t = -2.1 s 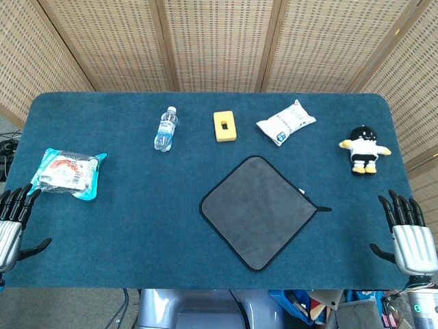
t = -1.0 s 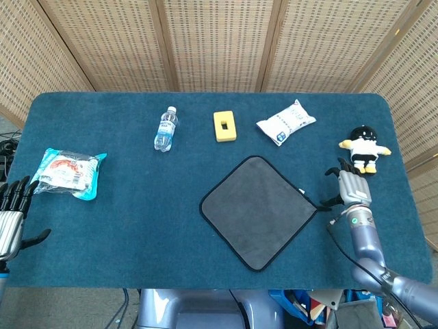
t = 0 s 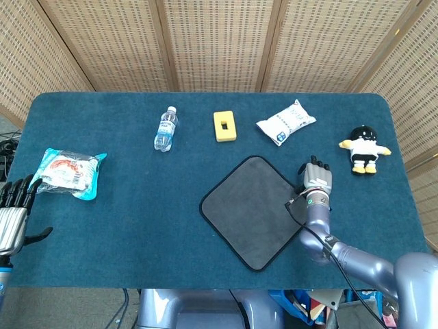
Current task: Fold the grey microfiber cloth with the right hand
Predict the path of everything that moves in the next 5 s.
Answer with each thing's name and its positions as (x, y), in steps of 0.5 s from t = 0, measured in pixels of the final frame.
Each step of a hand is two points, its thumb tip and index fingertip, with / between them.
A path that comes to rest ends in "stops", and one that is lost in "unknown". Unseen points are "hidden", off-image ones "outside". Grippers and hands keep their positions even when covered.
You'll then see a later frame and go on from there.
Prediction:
grey and green microfiber cloth: (259, 212) (259, 212) (258, 212) (258, 212) (257, 213) (252, 214) (248, 218) (246, 222) stops
right robot hand: (294, 189)/(298, 173) (287, 193)/(291, 178) (284, 194)/(288, 180) (281, 193)/(285, 180) (279, 193)/(282, 181) (268, 201)/(269, 189) (255, 212)/(256, 200) (244, 225)/(243, 212) (242, 229)/(241, 217) (242, 234)/(239, 221) (243, 243)/(235, 219)

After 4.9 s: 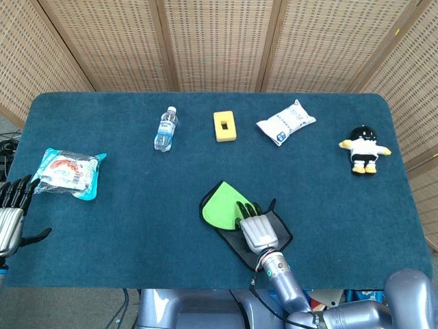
right robot hand: (243, 241)/(237, 223) (245, 247)/(234, 204) (265, 221)/(262, 197) (276, 226)/(278, 208) (274, 230)/(276, 210) (274, 234)/(279, 213) (266, 236)/(270, 215) (269, 227)/(270, 215) (268, 241)/(268, 227) (269, 265)/(270, 255) (273, 282)/(253, 237)

